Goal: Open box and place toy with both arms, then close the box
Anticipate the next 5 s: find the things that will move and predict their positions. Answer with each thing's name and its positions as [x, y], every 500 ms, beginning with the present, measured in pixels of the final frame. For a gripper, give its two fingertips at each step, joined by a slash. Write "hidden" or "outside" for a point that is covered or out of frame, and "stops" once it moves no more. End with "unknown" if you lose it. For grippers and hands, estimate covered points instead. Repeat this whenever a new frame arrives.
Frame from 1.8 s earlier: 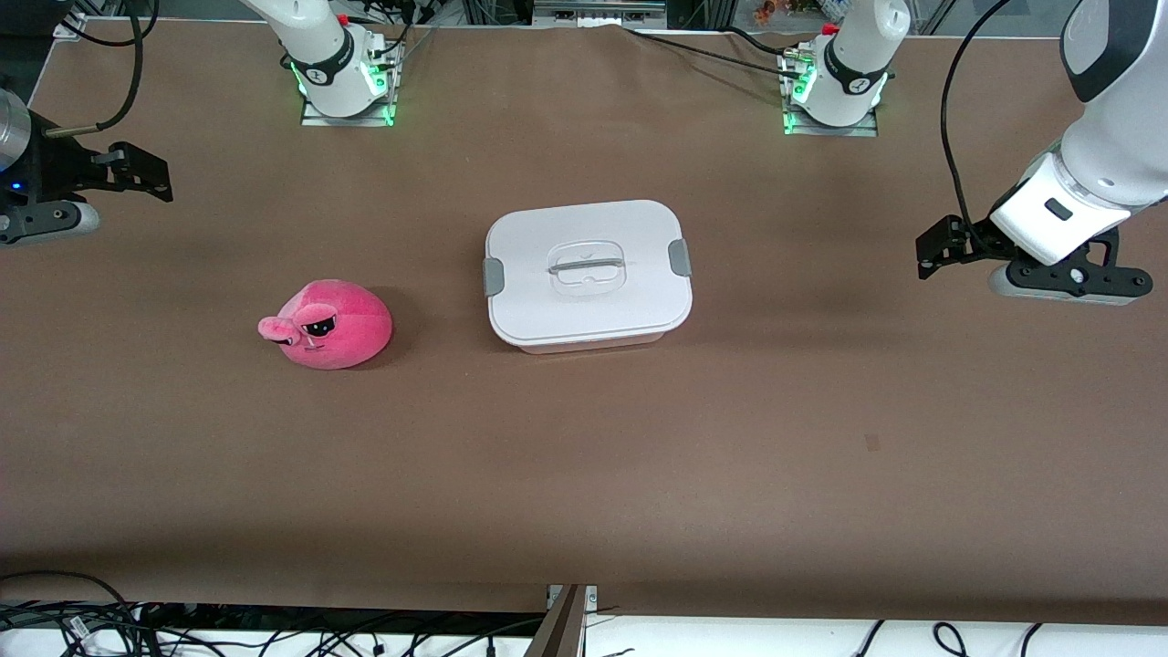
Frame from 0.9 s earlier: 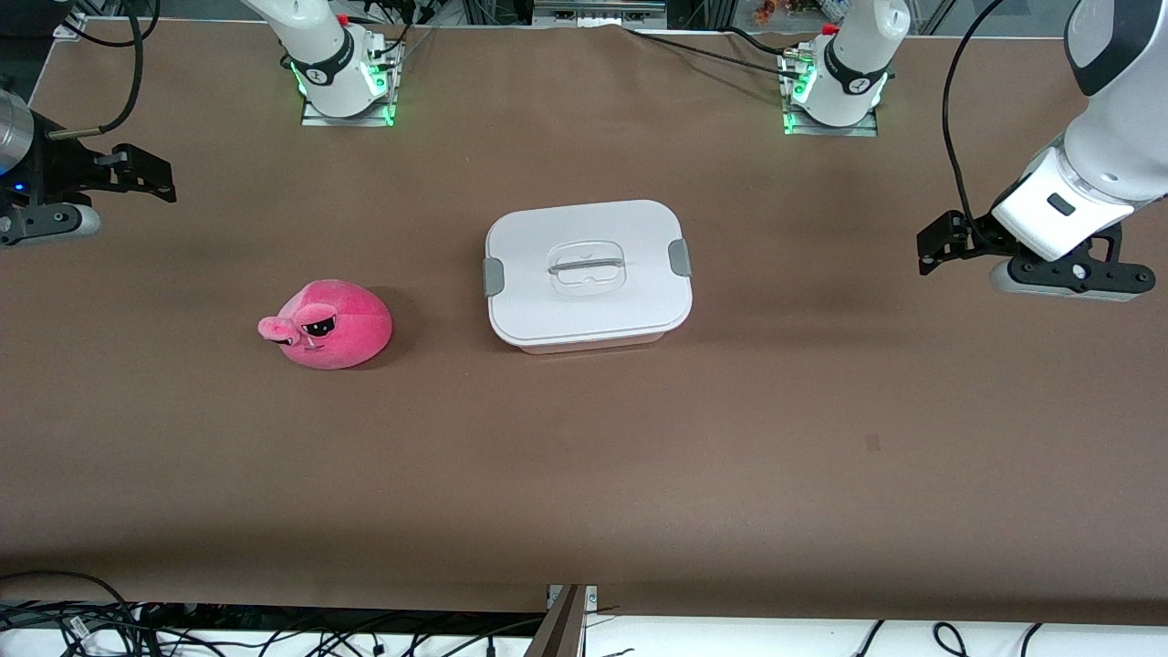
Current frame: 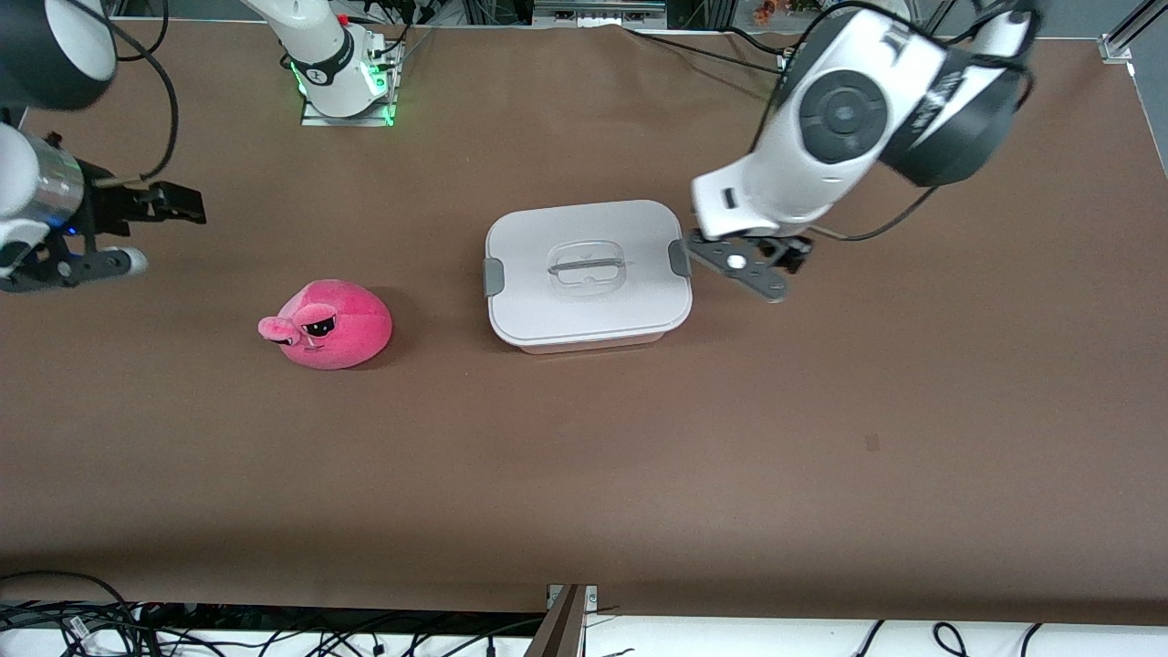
white box lid with grey clips: [588, 270] [588, 270] [588, 270] [588, 270] [587, 269] [599, 263] [721, 282] [842, 299] [908, 303] [905, 303] [895, 302]
pink plush toy: [330, 325] [330, 325] [330, 325] [332, 326] [337, 331] [350, 333] [401, 307] [451, 281] [487, 268] [527, 274] [569, 281]
robot's left gripper: [709, 228]/[763, 262] [629, 256]/[659, 307] [574, 230]/[589, 283] [578, 228]/[588, 271] [582, 251]/[583, 256] [583, 242]/[584, 246] [652, 222]/[654, 227] [854, 299]/[855, 304] [934, 303]/[935, 308] [914, 302]/[915, 307] [907, 301]/[908, 306]
robot's right gripper: [131, 229]/[200, 218] [194, 283]/[254, 272] [265, 301]/[316, 289] [277, 317]/[327, 304] [303, 329]/[327, 322] [319, 332]/[323, 330] [327, 312]/[332, 309] [441, 261]/[444, 257] [491, 245]/[493, 241] [546, 252]/[550, 244] [561, 247]/[594, 212]

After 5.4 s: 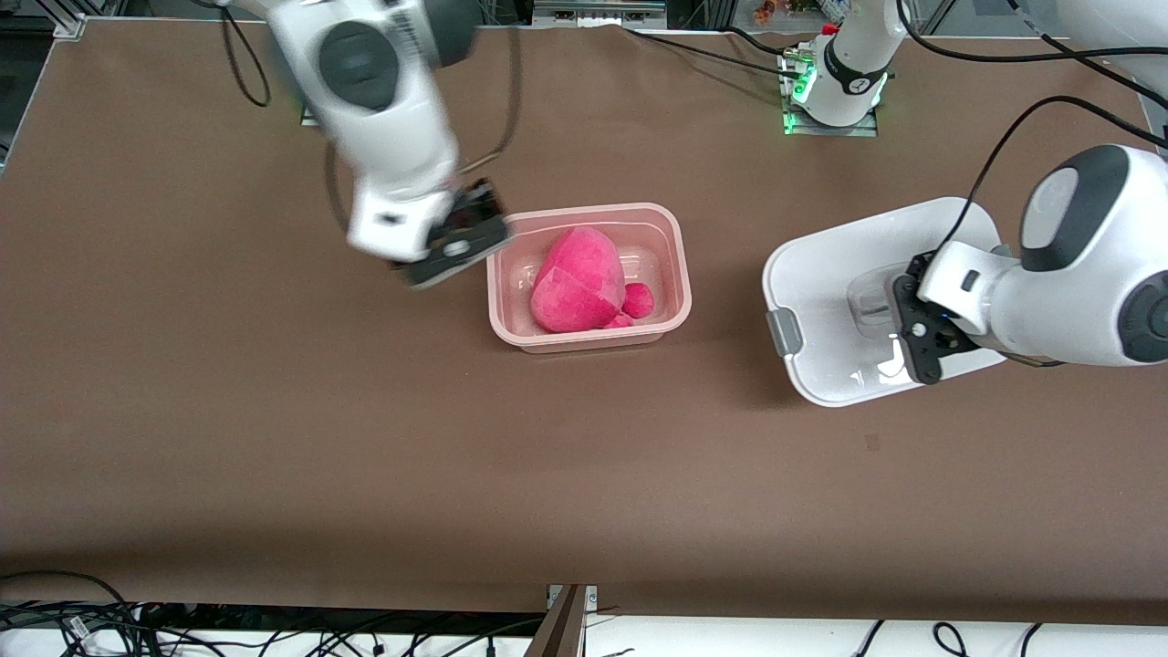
white box lid with grey clips: [891, 301] [777, 292] [658, 292] [605, 286] [592, 277] stops
robot's left gripper: [898, 300]/[899, 304] [771, 284]/[771, 289] [634, 284]/[634, 289] [601, 275]/[602, 280] [588, 266]/[589, 270] [584, 268]/[584, 272] [585, 267]/[586, 271] [586, 266]/[586, 270] [586, 260]/[586, 264] [596, 256]/[599, 272] [683, 236]/[711, 289]
robot's right gripper: [422, 264]/[481, 234] [247, 254]/[316, 242] [145, 230]/[218, 229] [122, 196]/[195, 196] [113, 202]/[185, 204] [113, 206]/[185, 208] stops

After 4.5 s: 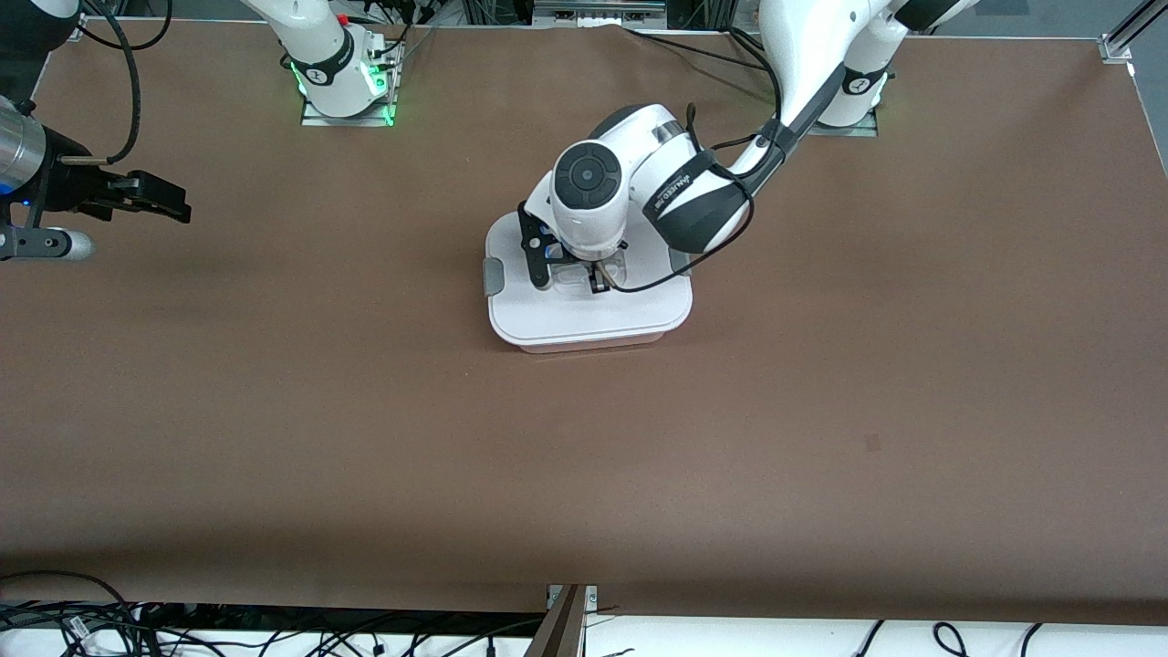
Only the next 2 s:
robot's left gripper: [594, 257]/[597, 271] [673, 235]/[699, 287] [825, 254]/[877, 304] [913, 262]/[993, 283] [994, 251]/[1071, 260]

